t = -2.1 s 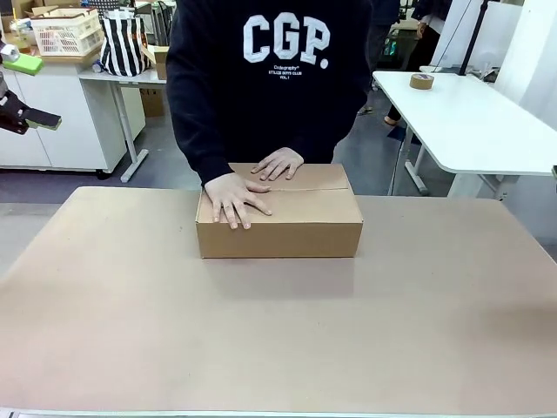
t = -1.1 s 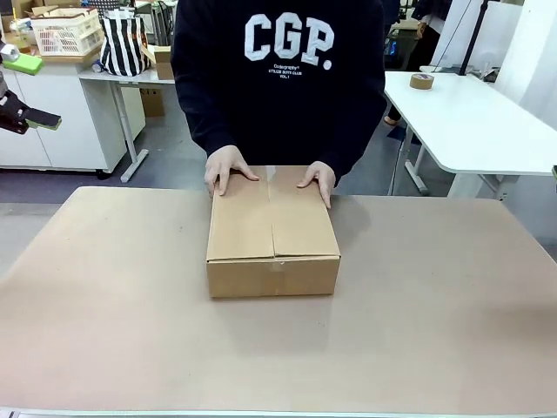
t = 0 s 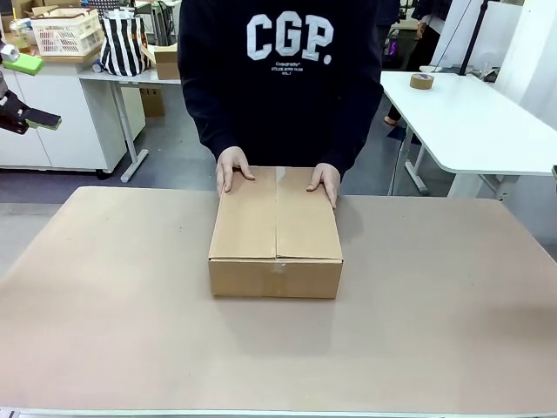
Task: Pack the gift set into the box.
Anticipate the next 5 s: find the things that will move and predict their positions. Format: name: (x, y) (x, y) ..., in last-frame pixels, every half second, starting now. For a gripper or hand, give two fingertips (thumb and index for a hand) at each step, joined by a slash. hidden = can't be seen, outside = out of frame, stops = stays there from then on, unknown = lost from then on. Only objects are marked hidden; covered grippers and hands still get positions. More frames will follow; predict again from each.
hand on the left: (254, 179)/(226, 192) (254, 179)/(226, 192) (253, 179)/(226, 192) (253, 179)/(226, 192) (253, 179)/(226, 192) (248, 179)/(223, 192) (239, 179)/(218, 193) (235, 181)/(218, 195) (233, 181)/(217, 195) stops
robot's left gripper: (39, 71)/(58, 121) (39, 71)/(58, 121) (39, 71)/(58, 121) (39, 71)/(58, 121) (50, 79)/(64, 119) (131, 126)/(127, 111) (175, 122)/(175, 98) (174, 124)/(175, 100) (222, 187)/(230, 152) (237, 218)/(246, 189) (241, 230)/(249, 204)
robot's right gripper: (555, 173)/outside (555, 173)/outside (555, 173)/outside (555, 173)/outside (548, 164)/outside (455, 95)/(454, 92) (367, 113)/(374, 139) (357, 124)/(364, 150) (301, 156)/(308, 183) (284, 198)/(291, 222) (296, 212)/(302, 234)

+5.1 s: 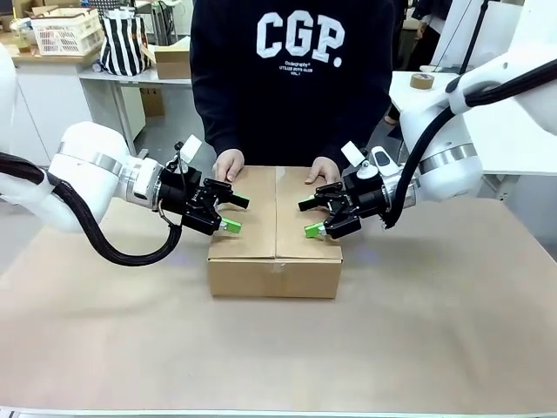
roll of brown packing tape: (421, 81) (421, 81) (421, 81) (421, 81) (421, 81) (421, 81) (421, 81) (421, 81) (436, 70) (398, 66) (323, 75)
hand on the left: (231, 180)/(218, 193) (231, 180)/(218, 193) (230, 180)/(218, 193) (230, 180)/(218, 193) (230, 180)/(218, 193) (228, 173)/(218, 183) (295, 178)/(296, 187) (335, 173)/(341, 180) (333, 167)/(339, 172) (331, 116)/(336, 121) (321, 52)/(328, 57)
hand on the right: (306, 182)/(332, 204) (306, 182)/(332, 204) (307, 182)/(332, 204) (306, 182)/(332, 204) (306, 182)/(332, 204) (320, 170)/(328, 186) outside (417, 80)/(429, 78) (429, 68)/(439, 64) (392, 61)/(395, 65) (323, 67)/(321, 80)

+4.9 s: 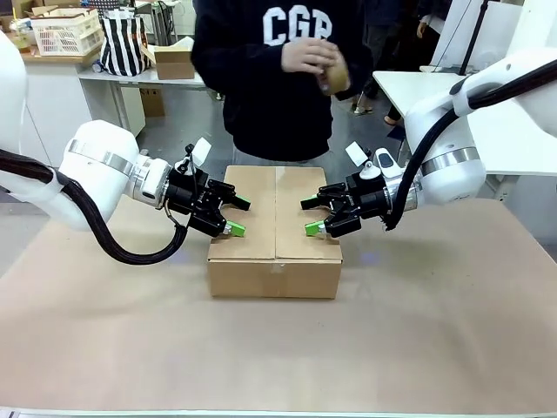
roll of brown packing tape: (332, 71) (305, 85) (301, 90) (292, 97) (287, 107) (279, 122) (275, 152) (273, 177) (272, 189) stops
hand on the left: (332, 49)/(338, 54) (301, 60)/(308, 64) (295, 63)/(302, 67) (281, 69)/(286, 71) (275, 82)/(279, 87) (274, 106)/(279, 114) (277, 158)/(282, 170) (275, 234)/(278, 246) (272, 275)/(273, 287) (272, 288)/(271, 301) (275, 290)/(271, 305)
hand on the right: (330, 64)/(327, 79) (309, 75)/(310, 84) (307, 81)/(309, 88) (297, 87)/(298, 95) (289, 92)/(293, 103) (277, 97)/(289, 116) (273, 127)/(287, 142) (271, 161)/(285, 168) (270, 178)/(285, 183) (273, 183)/(287, 187) (275, 184)/(289, 187)

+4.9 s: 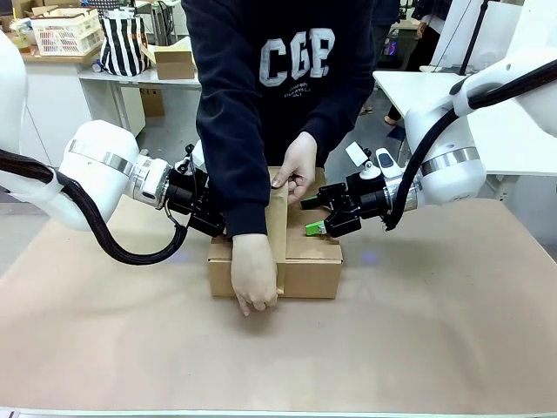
roll of brown packing tape: (275, 191) (275, 190) (275, 179) (276, 164) (275, 156) (274, 156) (273, 157) (273, 171) (277, 176) (280, 178) (292, 178)
hand on the left: (274, 291)/(272, 305) (276, 288)/(268, 304) (283, 195)/(280, 221) (286, 151)/(285, 184) (284, 149)/(285, 180) (283, 153)/(284, 177) (281, 157)/(283, 175) (278, 164)/(282, 178) (276, 166)/(283, 177) stops
hand on the right: (275, 185)/(289, 187) (277, 183)/(289, 185) (280, 163)/(289, 173) (279, 145)/(289, 157) (277, 138)/(288, 150) (275, 140)/(286, 150) (274, 141)/(285, 151) (274, 157)/(284, 164) (276, 164)/(286, 171) (279, 165)/(288, 173) (292, 164)/(301, 172)

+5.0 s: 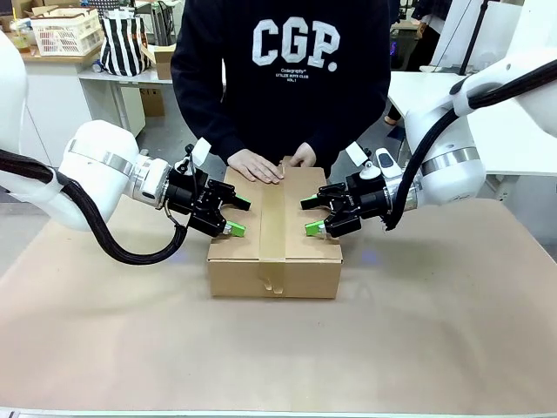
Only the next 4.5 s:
hand on the left: (276, 168)/(283, 178) (286, 151)/(281, 161) outside outside outside outside outside outside outside outside
hand on the right: (292, 164)/(301, 172) (304, 164)/(315, 175) outside (343, 177)/(348, 186) outside outside (340, 193)/(348, 202) stops
robot's left gripper: (245, 233)/(252, 208) (245, 233)/(252, 208) (245, 233)/(252, 208) (245, 233)/(252, 208) (245, 233)/(252, 208) (243, 214)/(250, 192) (137, 167)/(164, 176) (34, 148)/(71, 174) (38, 149)/(75, 175) (38, 149)/(75, 175)
robot's right gripper: (301, 208)/(305, 230) (301, 208)/(305, 230) (301, 208)/(305, 230) (301, 208)/(305, 230) (301, 208)/(305, 230) (314, 203)/(317, 220) (439, 181)/(455, 180) (517, 163)/(551, 143) (519, 161)/(554, 140) (520, 161)/(554, 140)

